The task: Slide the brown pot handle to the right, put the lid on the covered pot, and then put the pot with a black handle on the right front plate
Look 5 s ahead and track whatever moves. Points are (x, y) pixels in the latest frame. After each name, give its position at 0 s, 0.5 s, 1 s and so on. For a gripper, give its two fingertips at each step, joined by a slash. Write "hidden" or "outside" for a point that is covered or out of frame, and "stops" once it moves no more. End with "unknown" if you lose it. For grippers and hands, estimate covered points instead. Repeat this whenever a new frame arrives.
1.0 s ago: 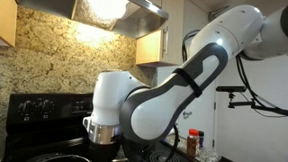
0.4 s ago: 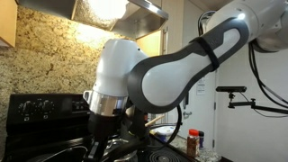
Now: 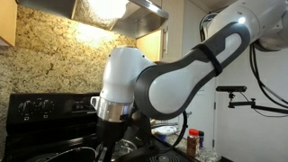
black pot with black handle: (74, 160) (82, 160) (81, 160) (89, 160) (107, 160) (121, 159) (131, 158) (143, 154) (156, 146) (162, 137) (163, 136)
gripper: outside outside outside outside (132, 157)/outside (141, 145)/(138, 152) (152, 148)/(150, 154) (166, 142)/(164, 147) (183, 137)/(180, 140) (186, 130)/(183, 131) (183, 129)/(180, 130)

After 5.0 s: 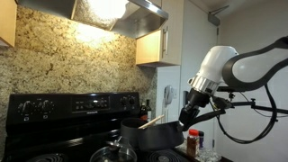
black pot with black handle: (163, 136) (160, 146) (161, 146) (163, 148) (165, 151) (170, 151) (172, 151) (172, 151) (172, 152) (171, 152) (169, 152)
gripper: (183, 129)/(180, 130) (179, 141)/(176, 143) (180, 142)/(177, 143) (184, 147)/(181, 150) (189, 160)/outside (194, 158)/(193, 160) (197, 152)/(197, 156) (197, 155)/(198, 160) (197, 154)/(199, 159) (194, 149)/(196, 154) (188, 137)/(190, 146)

